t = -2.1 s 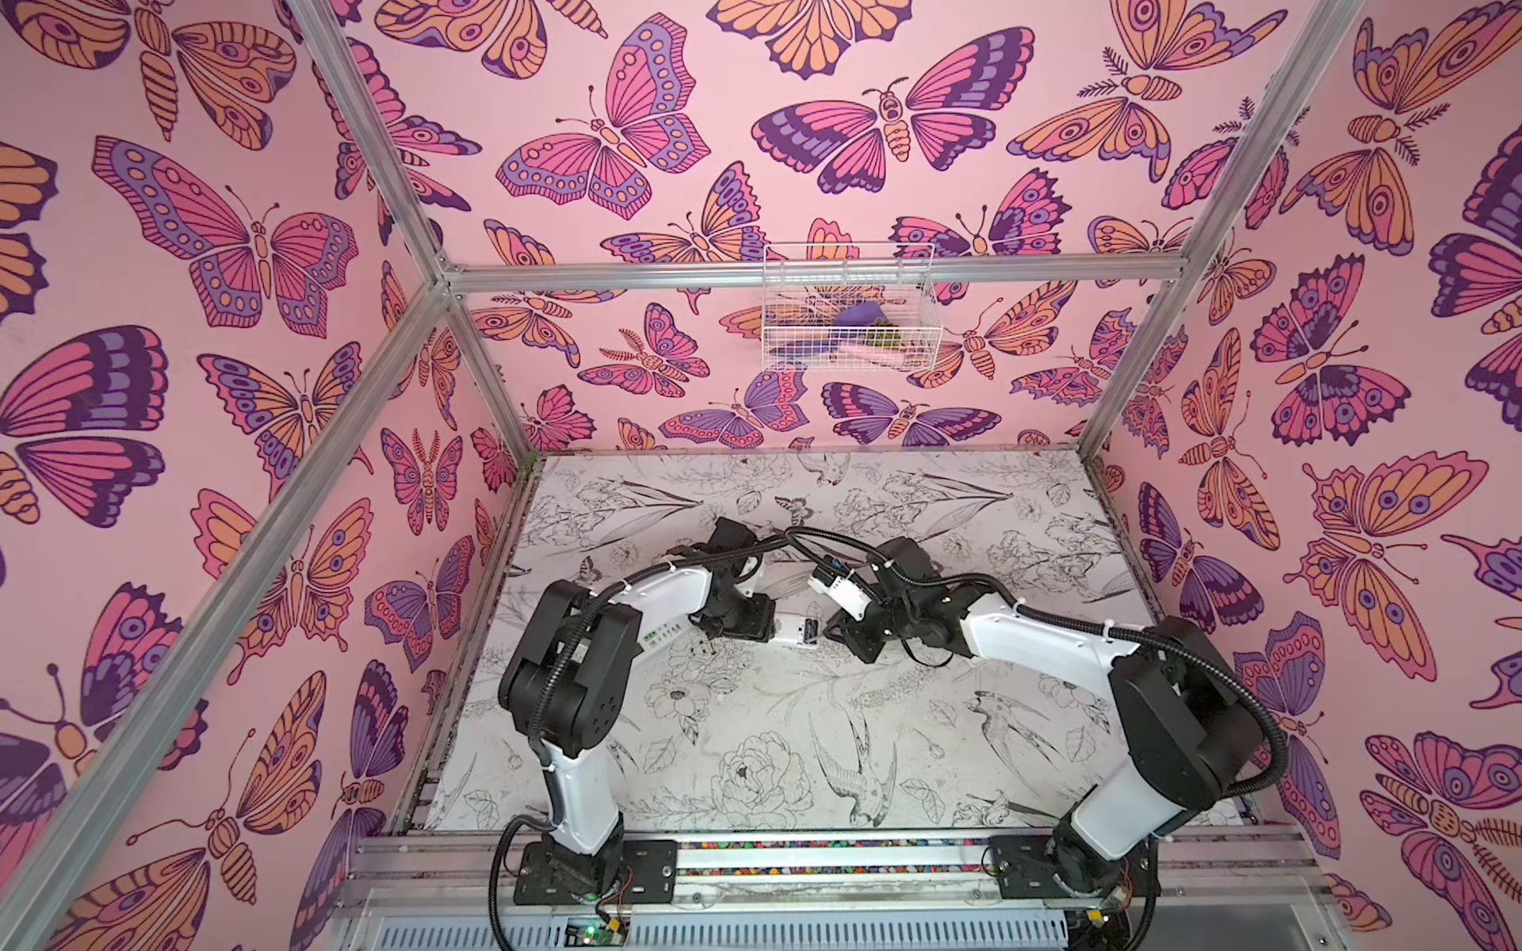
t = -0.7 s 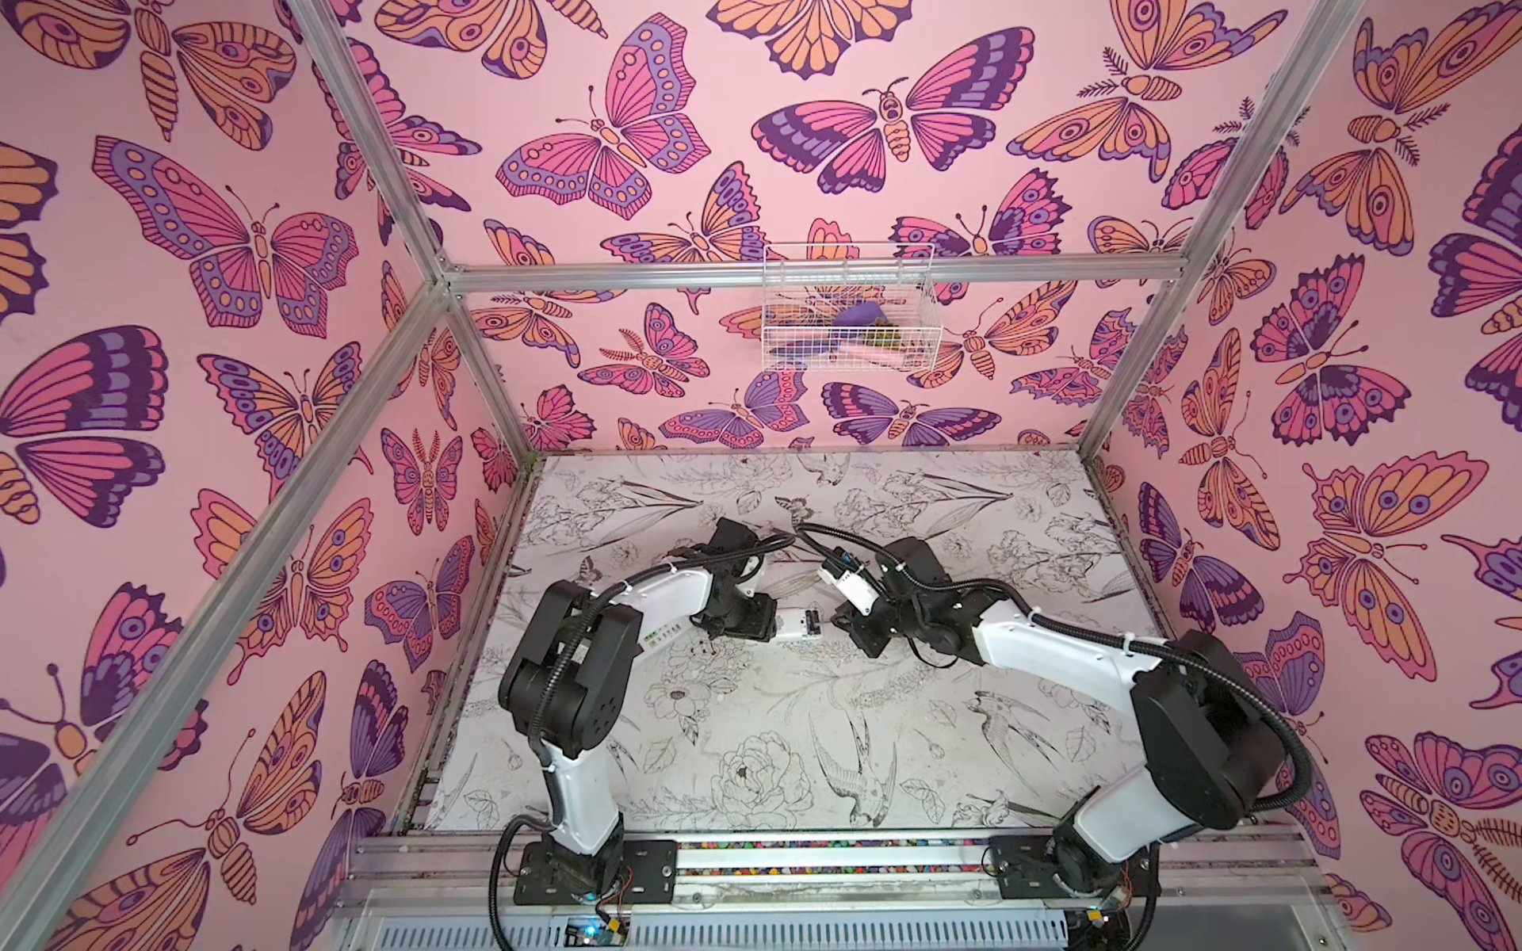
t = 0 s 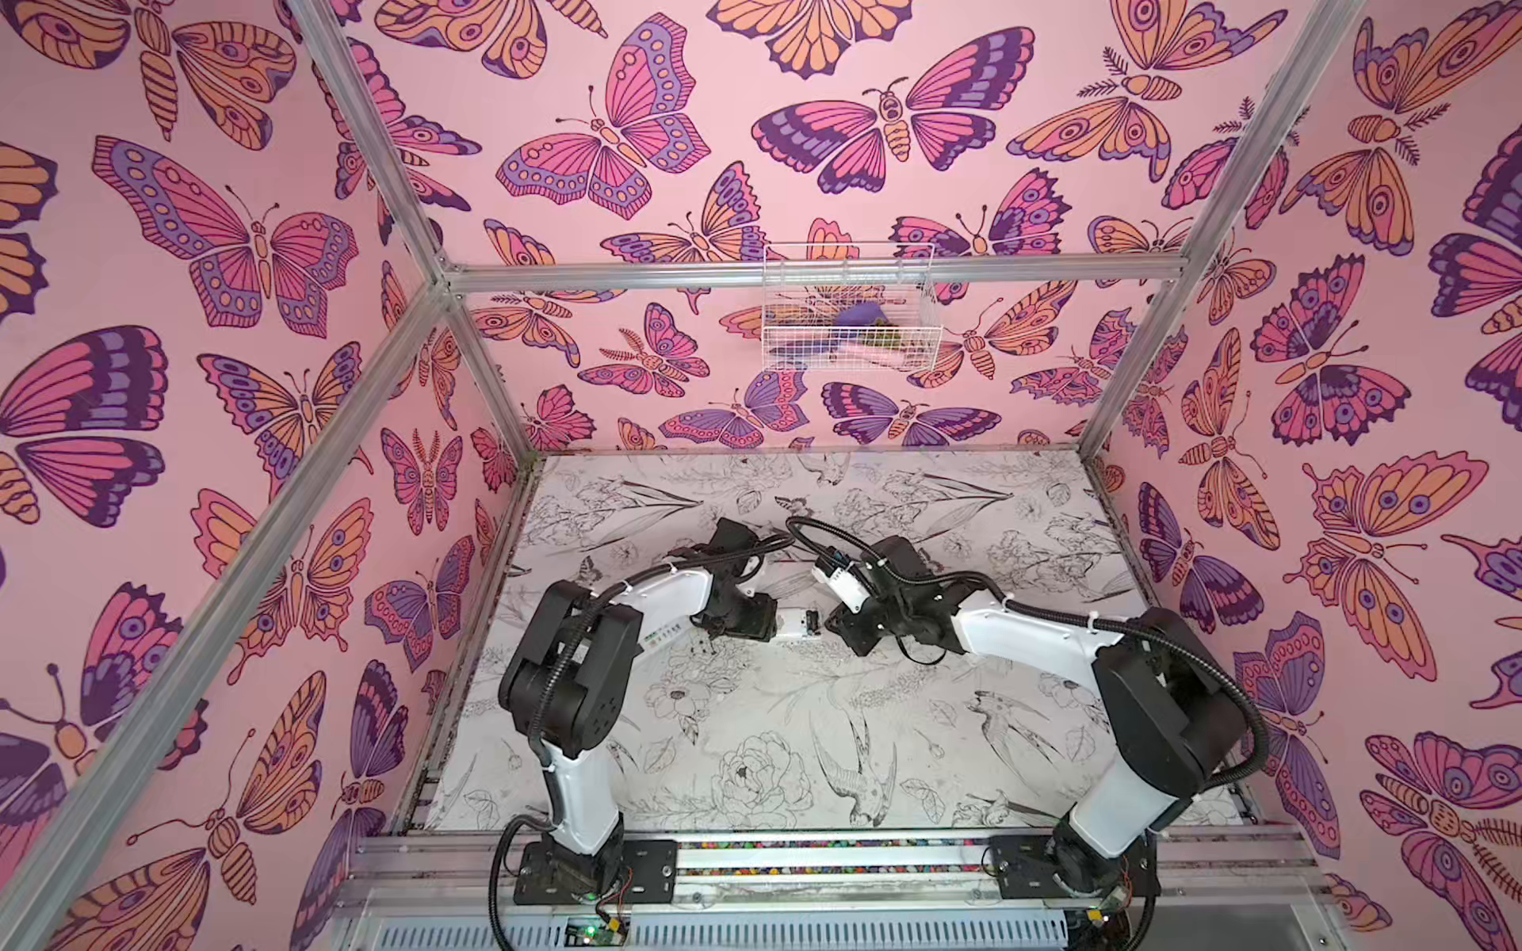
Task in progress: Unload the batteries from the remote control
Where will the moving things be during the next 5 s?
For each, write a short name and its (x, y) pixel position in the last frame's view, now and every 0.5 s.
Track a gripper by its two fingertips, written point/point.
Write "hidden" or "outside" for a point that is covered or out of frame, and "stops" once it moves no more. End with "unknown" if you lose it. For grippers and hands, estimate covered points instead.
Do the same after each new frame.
left gripper: (770, 640)/(773, 611) (770, 640)/(775, 611) (770, 640)/(775, 611) (772, 640)/(779, 611) (749, 625)/(756, 597) (722, 610)/(730, 581) (708, 603)/(717, 574) (706, 603)/(721, 575) (707, 611)/(734, 583) (721, 640)/(752, 612) (723, 678)/(764, 653)
right gripper: (825, 621)/(832, 630) (821, 609)/(828, 618) (823, 597)/(830, 607) (836, 586)/(843, 595) (837, 616)/(844, 626) (831, 633)/(838, 643) (816, 607)/(823, 619) (793, 598)/(800, 609) (779, 601)/(786, 610) (793, 579)/(800, 589) (799, 586)/(806, 595)

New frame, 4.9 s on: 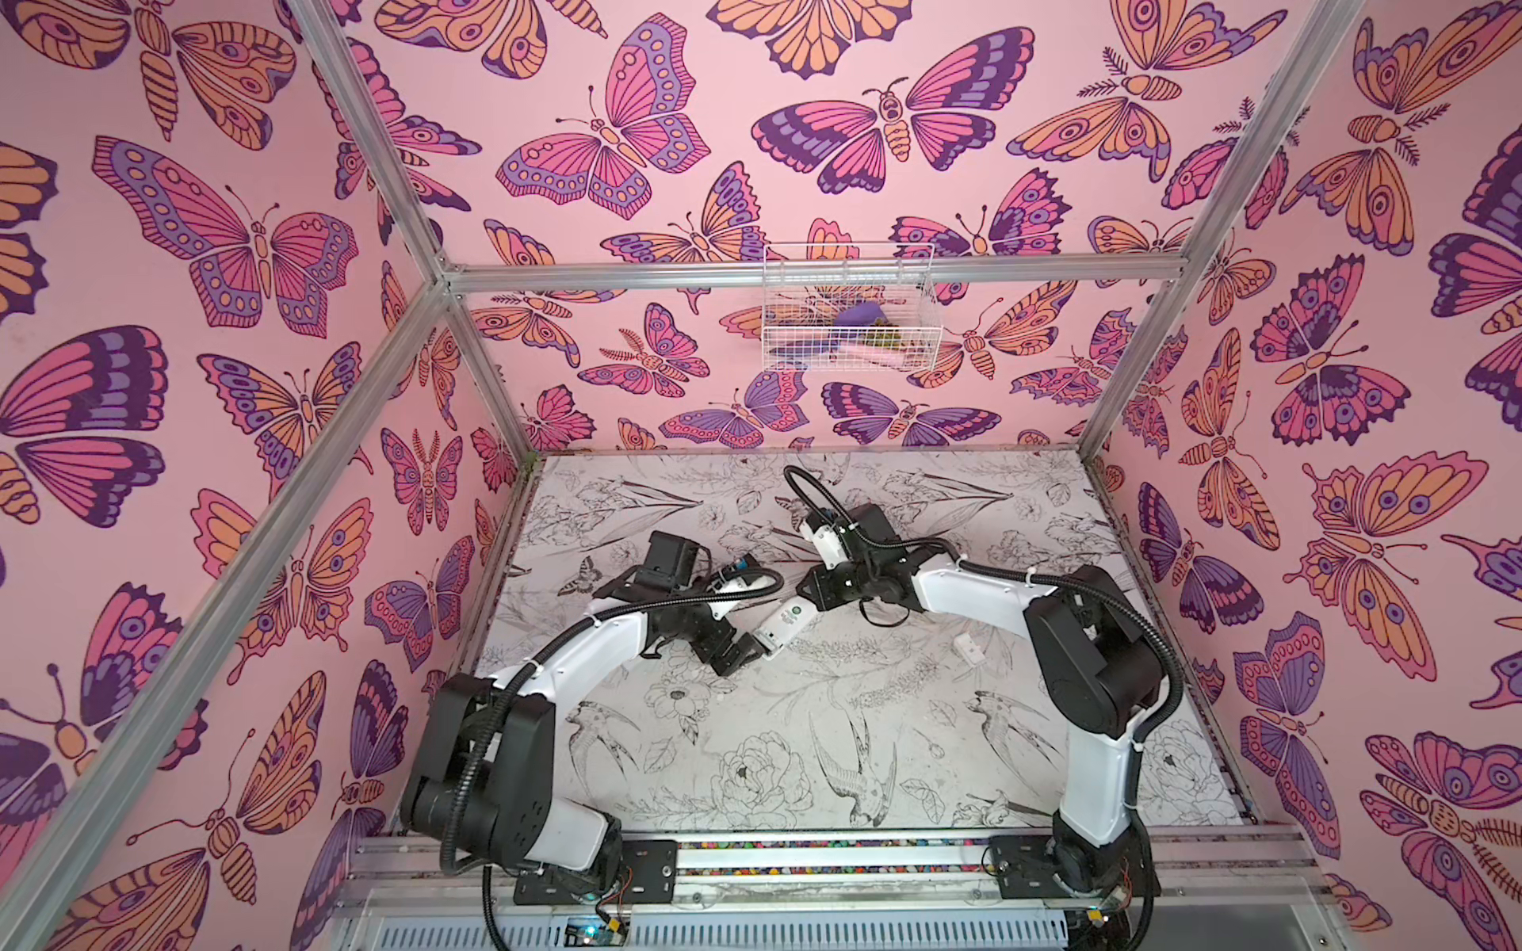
white remote with open battery compartment: (785, 625) (787, 625) (787, 625) (787, 626) (787, 628) (790, 641) (793, 667) (794, 675) (794, 673) (799, 675) (837, 672)
left gripper: (725, 675)/(766, 649) (712, 677)/(757, 662) (706, 642)/(751, 634) (708, 642)/(751, 638) (714, 642)/(757, 642) (716, 643)/(761, 650) (716, 672)/(764, 678) (716, 689)/(766, 689) (716, 689)/(766, 689) (721, 685)/(768, 689) (764, 683)/(808, 686)
right gripper: (797, 585)/(804, 594) (812, 590)/(819, 599) (818, 593)/(825, 603) (824, 605)/(830, 614) (828, 611)/(833, 618) (835, 615)/(843, 623) (831, 633)/(837, 640) (817, 642)/(822, 649) (807, 644)/(814, 651) (814, 642)/(821, 649) (858, 646)/(865, 653)

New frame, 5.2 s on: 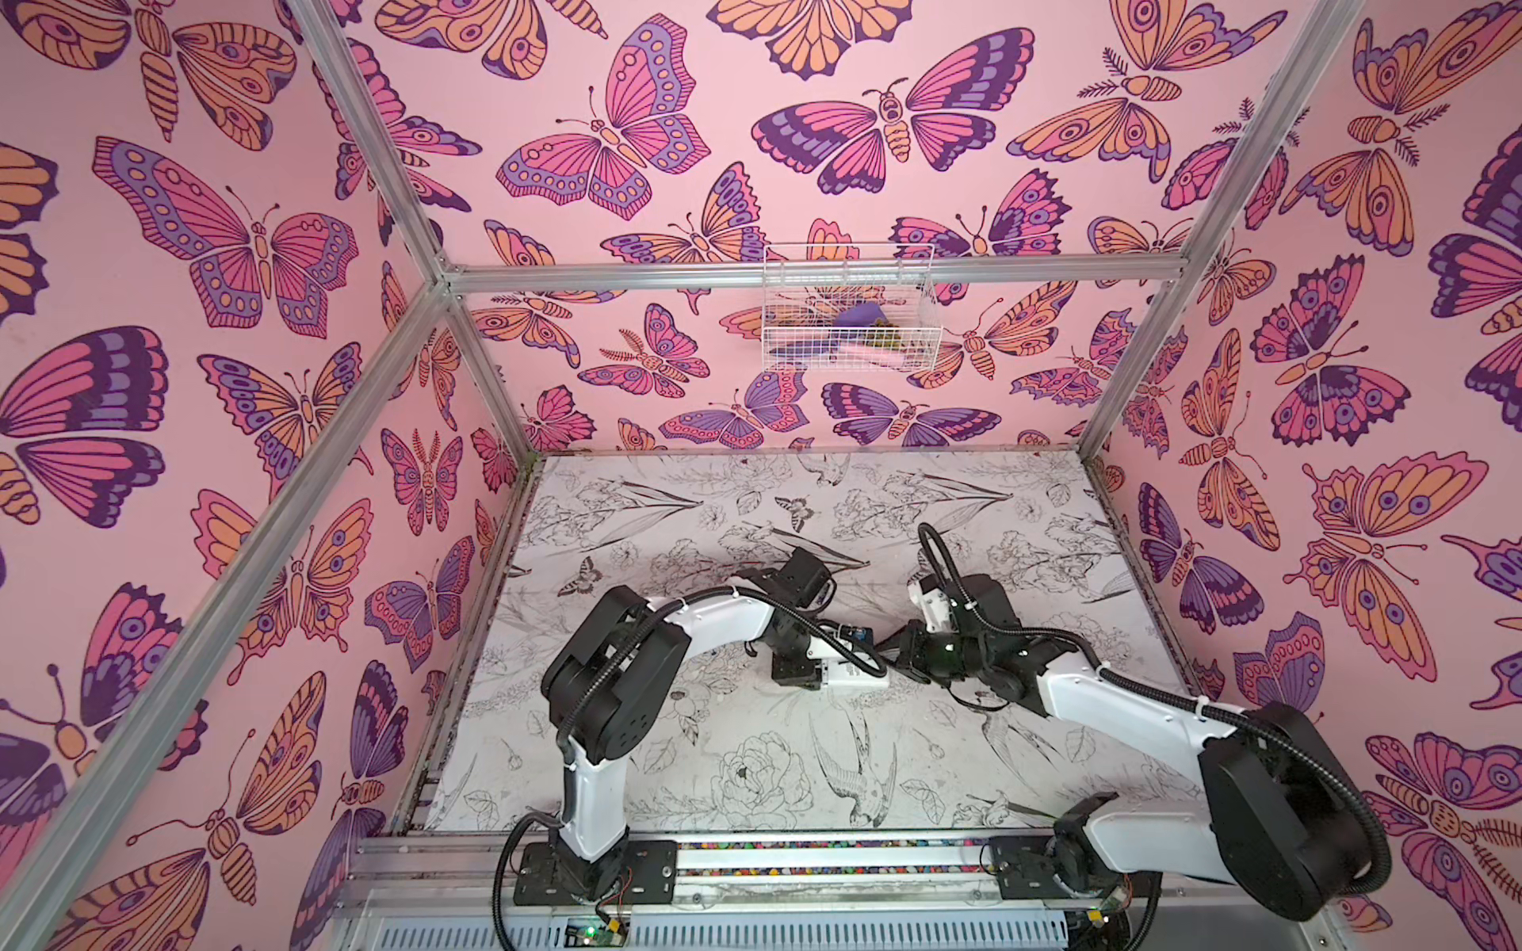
white remote with open battery compartment: (849, 670) (859, 663) (862, 663) (870, 662) (888, 658) stops
left gripper: (778, 682)/(821, 685) (797, 683)/(842, 680) (800, 687)/(845, 682) (807, 688)/(851, 682) (827, 685)/(869, 677) (833, 685)/(875, 675) (827, 683)/(872, 675) (825, 682)/(870, 675) (825, 682)/(870, 675) (820, 692)/(864, 683) (789, 701)/(832, 693)
right gripper: (873, 647)/(880, 654) (872, 652)/(879, 659) (870, 653)/(878, 660) (883, 641)/(890, 649) (907, 632)/(915, 639) (912, 636)/(919, 643) (906, 645)/(913, 652) (902, 650)/(909, 657) (894, 650)/(901, 657) (900, 641)/(907, 648) (912, 634)/(920, 642)

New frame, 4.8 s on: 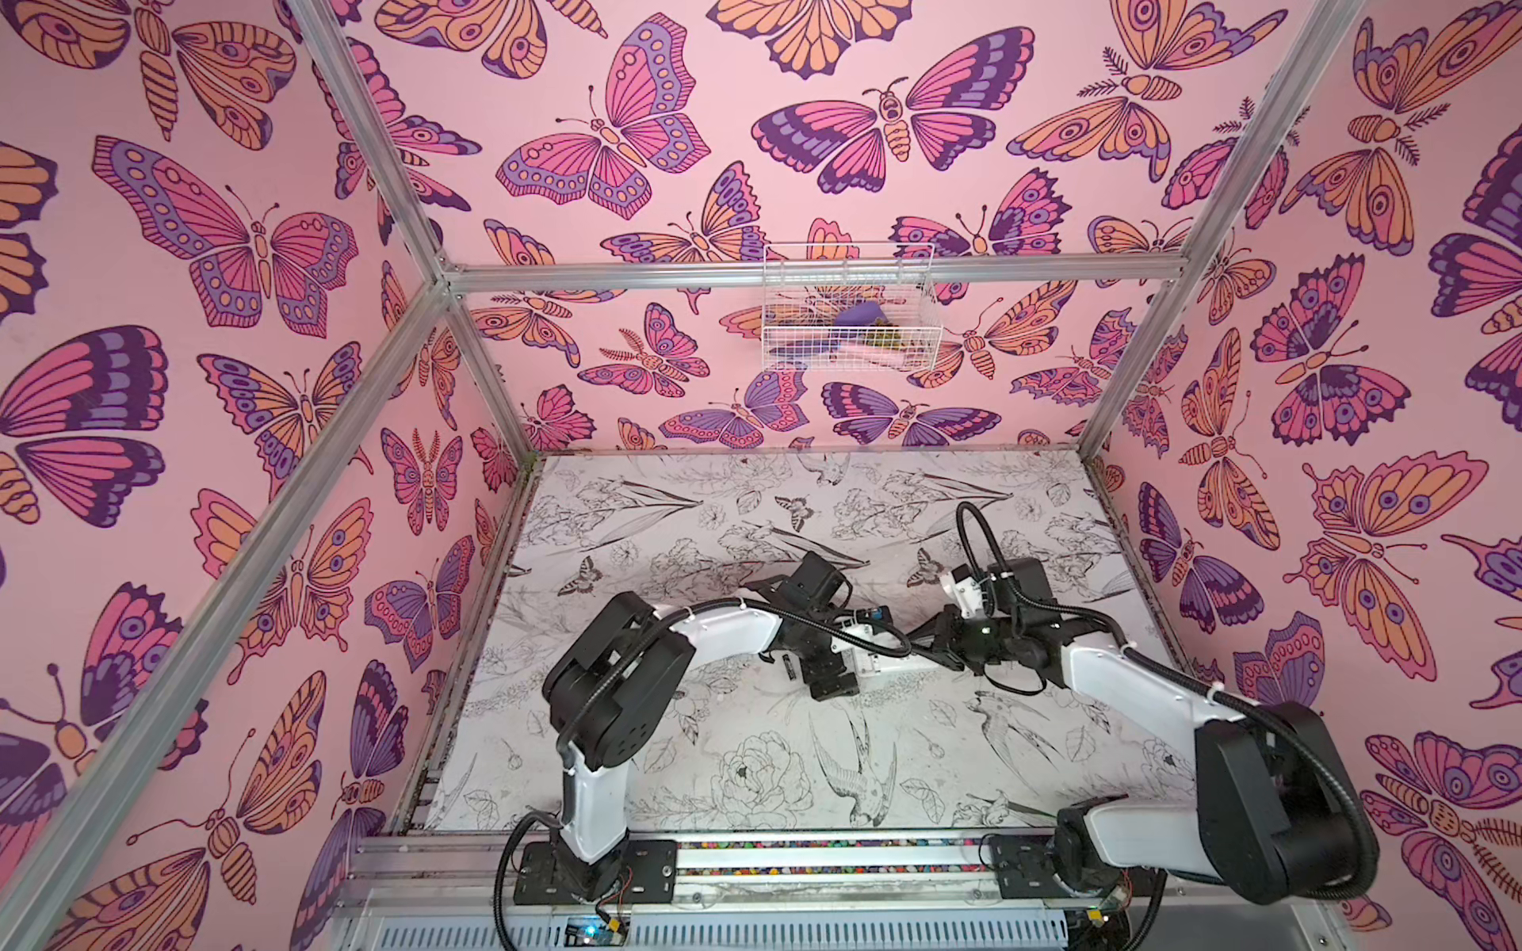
small dark battery: (790, 668) hidden hidden hidden hidden hidden (782, 662) (826, 639) (851, 637) stops
left gripper: (816, 699)/(859, 689) (748, 705)/(791, 699) (713, 698)/(757, 703) (706, 683)/(751, 693) (703, 672)/(751, 681) (710, 658)/(758, 667) (721, 646)/(769, 651) (743, 611)/(784, 607) (741, 635)/(783, 623) (684, 655)/(719, 627) (657, 669)/(687, 636)
right gripper: (906, 635)/(913, 642) (922, 633)/(929, 642) (925, 643)/(932, 650) (926, 646)/(932, 654) (928, 644)/(933, 654) (928, 644)/(935, 654) (930, 645)/(935, 654) (932, 645)/(937, 654) (927, 635)/(932, 644) (908, 617)/(914, 624) (912, 601)/(920, 609)

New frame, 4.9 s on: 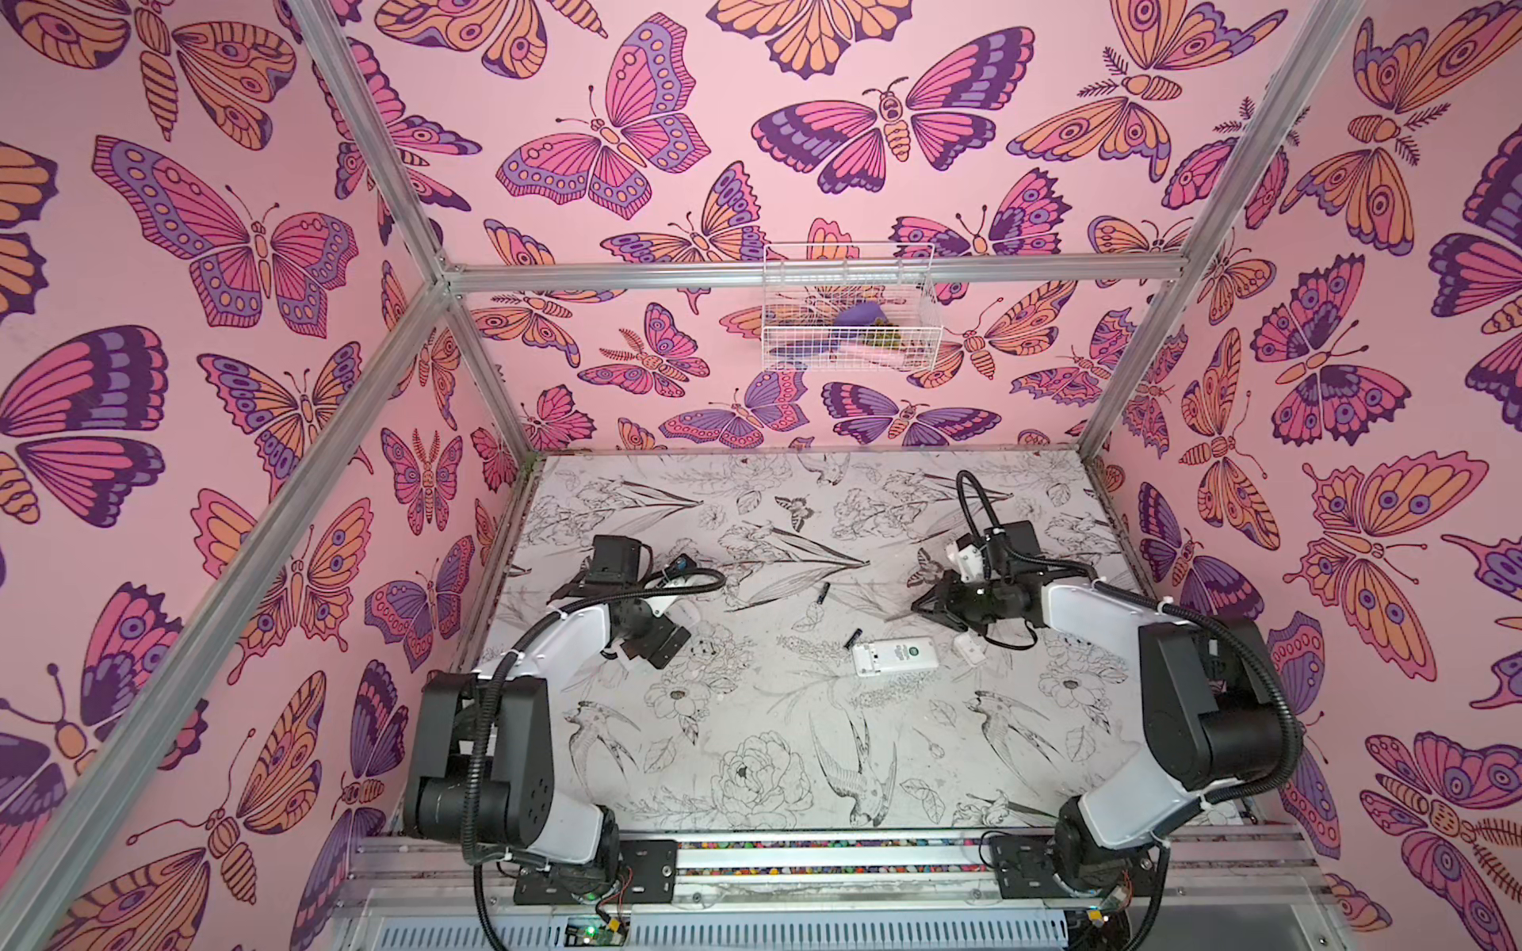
right gripper: (911, 604)/(918, 611) (923, 585)/(930, 594) (932, 587)/(944, 599) (940, 585)/(962, 601) (955, 586)/(985, 599) (977, 598)/(993, 605) (970, 603)/(985, 610) (965, 594)/(980, 601) (946, 593)/(961, 600) (929, 592)/(945, 600) (945, 594)/(959, 616)

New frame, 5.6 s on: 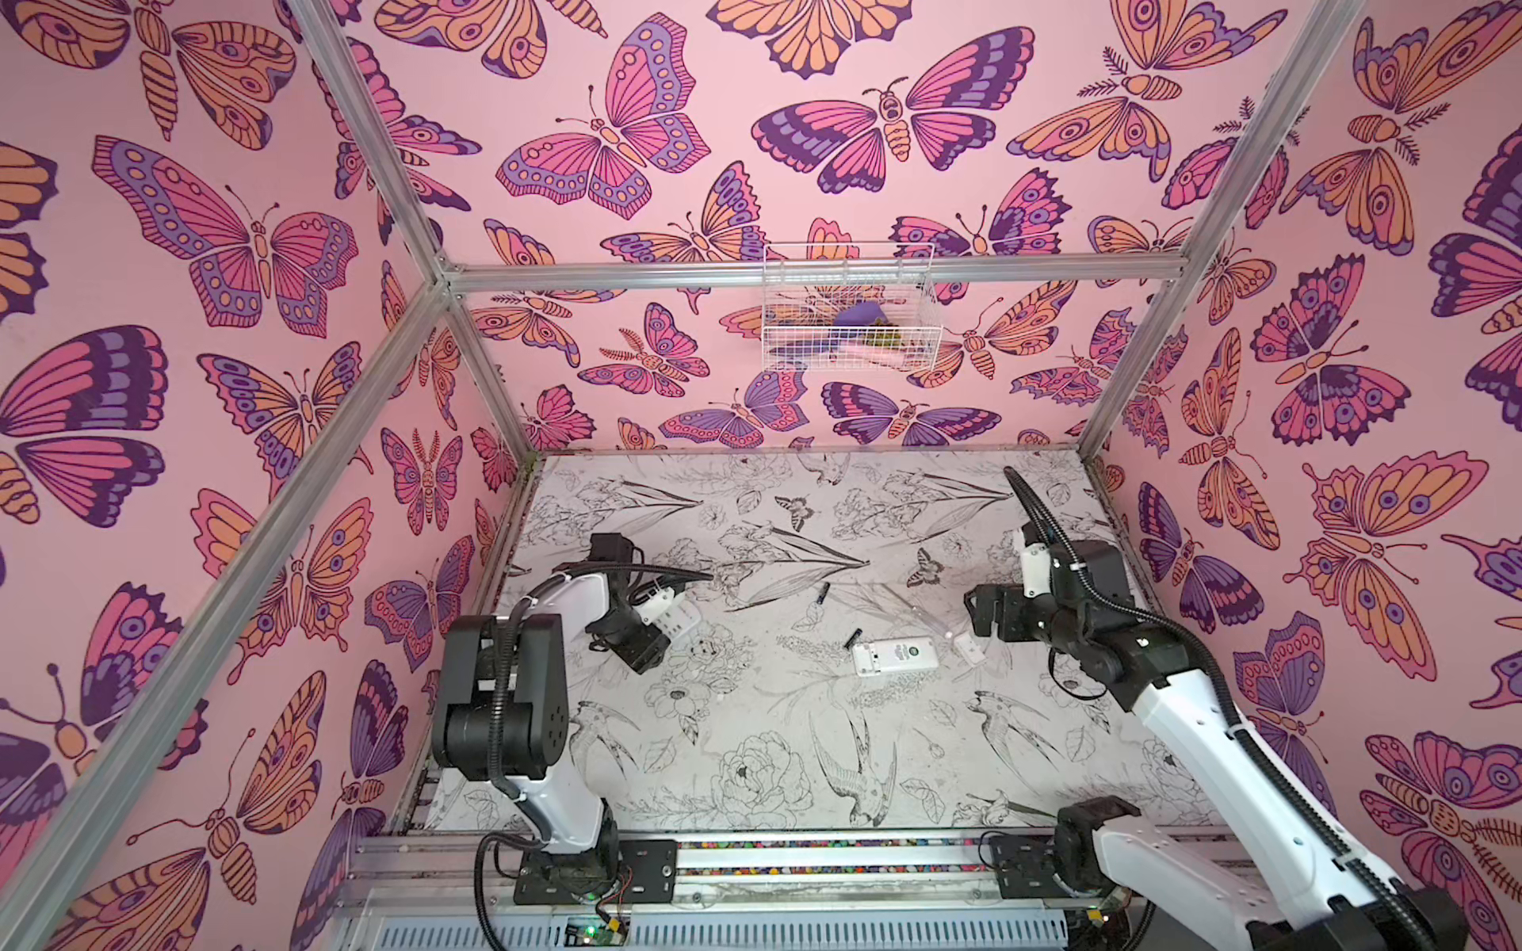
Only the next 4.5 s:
white remote with display and green buttons: (661, 630) (666, 625) (694, 585) (766, 554) (811, 590) (831, 612) (835, 616) (834, 608) (818, 596) (806, 602)
left gripper: (640, 673)/(668, 640) (642, 668)/(668, 637) (663, 630)/(694, 606) (728, 602)/(766, 582) (765, 625)/(799, 614) (788, 639)/(822, 629) (792, 644)/(823, 634) (771, 620)/(809, 611) (748, 615)/(791, 608) (754, 613)/(797, 604)
right gripper: (963, 597)/(975, 635) (956, 599)/(973, 640) (944, 597)/(975, 647) (935, 561)/(906, 625) (891, 573)/(898, 635) (862, 584)/(879, 631) (863, 596)/(878, 632) (866, 601)/(868, 623) (846, 608)/(838, 627) (835, 616)/(823, 635)

